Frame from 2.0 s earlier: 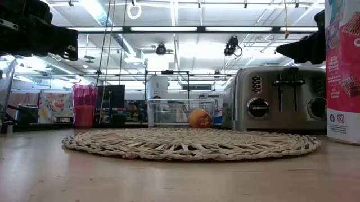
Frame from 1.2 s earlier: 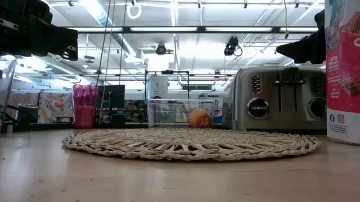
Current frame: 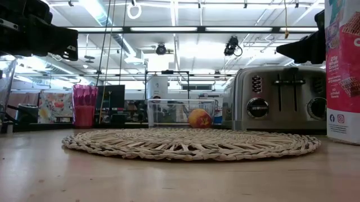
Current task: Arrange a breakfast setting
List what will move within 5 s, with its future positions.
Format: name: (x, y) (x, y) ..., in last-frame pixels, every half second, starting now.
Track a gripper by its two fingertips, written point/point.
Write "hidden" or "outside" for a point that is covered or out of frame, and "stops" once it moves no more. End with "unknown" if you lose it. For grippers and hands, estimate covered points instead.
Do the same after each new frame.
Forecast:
robot's left gripper: (79, 36)/(77, 36) (79, 36)/(77, 36) (78, 2)/(77, 1) outside outside outside outside outside outside outside outside
robot's right gripper: (276, 50)/(274, 51) (276, 50)/(274, 51) (276, 50)/(274, 51) (276, 50)/(274, 51) (274, 52)/(273, 53) (274, 33)/(274, 35) (279, 0)/(279, 3) outside outside outside outside

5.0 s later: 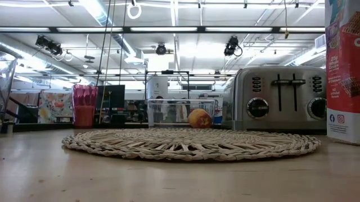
blue bowl: hidden hidden hidden hidden hidden hidden (1, 37) (93, 41) (173, 64) (205, 93) (203, 105)
robot's left gripper: outside outside outside outside outside outside outside (85, 19)/(85, 18) (184, 59)/(184, 59) (193, 98)/(193, 98) (189, 107)/(188, 107)

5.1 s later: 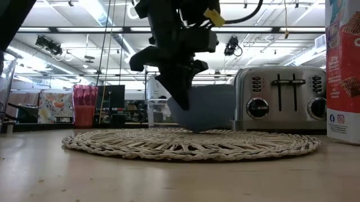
blue bowl: (202, 108) (204, 108) (197, 100) (191, 105) (186, 111) (194, 110) (198, 109) (189, 112) stops
robot's left gripper: (189, 108)/(188, 108) (186, 110)/(184, 110) (177, 99)/(177, 99) (168, 104)/(167, 104) (171, 106)/(167, 106) (182, 104)/(177, 104) (187, 101)/(186, 101) (177, 104)/(176, 104) (182, 97)/(178, 97) (180, 33)/(179, 28) outside

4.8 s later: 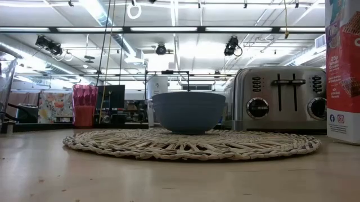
red and white cereal box: (353, 56) (353, 56) (352, 57) (353, 56) (353, 56) (358, 52) (349, 32) (325, 28) (295, 45) (290, 46) (286, 46)

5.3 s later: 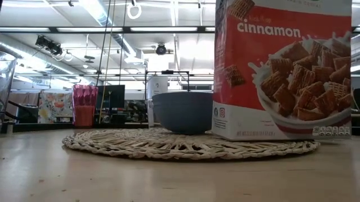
red and white cereal box: (284, 47) (286, 47) (288, 47) (290, 47) (291, 47) (298, 46) (304, 44) (305, 31) (302, 12) (290, 1) hidden
robot's left gripper: outside outside (214, 13)/outside (211, 20)/outside (230, 32)/(249, 12) (247, 27)/(268, 6) (269, 17)/outside (275, 19)/(292, 6) outside outside outside

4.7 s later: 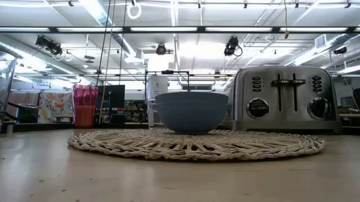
red and white cereal box: hidden hidden hidden hidden hidden hidden (295, 1) (294, 10) (292, 25) (290, 40) (281, 30)
robot's left gripper: outside outside outside outside outside outside outside outside (140, 39)/(146, 31) (138, 54)/(143, 48) (138, 54)/(143, 49)

